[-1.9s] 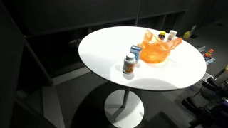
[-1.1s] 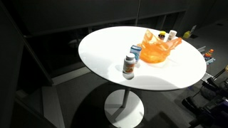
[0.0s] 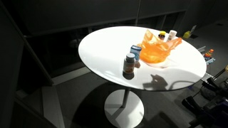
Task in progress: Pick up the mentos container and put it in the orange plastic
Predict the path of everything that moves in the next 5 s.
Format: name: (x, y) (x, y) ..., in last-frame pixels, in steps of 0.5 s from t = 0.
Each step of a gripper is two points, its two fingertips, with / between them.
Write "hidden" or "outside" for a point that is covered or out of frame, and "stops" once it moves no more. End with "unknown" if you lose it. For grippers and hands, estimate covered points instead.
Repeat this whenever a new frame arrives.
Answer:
gripper: outside (151, 13)/(142, 17) (148, 18)/(139, 22) (148, 20)/(139, 25) (141, 31)/(134, 36) (136, 39)/(130, 44) (135, 45)/(129, 51) (135, 46)/(129, 52) (136, 47)/(130, 53) stops

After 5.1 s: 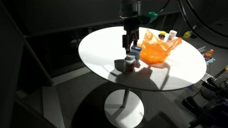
blue mentos container: (135, 54) (134, 55) (136, 55) (139, 53) (144, 44) (156, 34) (164, 31) (161, 37) (158, 45) (155, 50) (154, 52)
gripper: (135, 48)/(128, 54) (134, 51)/(127, 57) (136, 53)/(131, 58) (140, 48)/(136, 51) (145, 39)/(141, 43) (158, 27)/(154, 30) (169, 24)/(164, 25) (164, 31)/(160, 33) (159, 41)/(155, 42) (157, 46)/(153, 48) (156, 47)/(151, 49)

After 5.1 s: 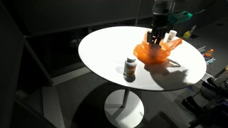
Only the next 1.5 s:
gripper: (156, 47)/(151, 49) (158, 44)/(149, 48) (162, 38)/(152, 43) (167, 33)/(157, 38)

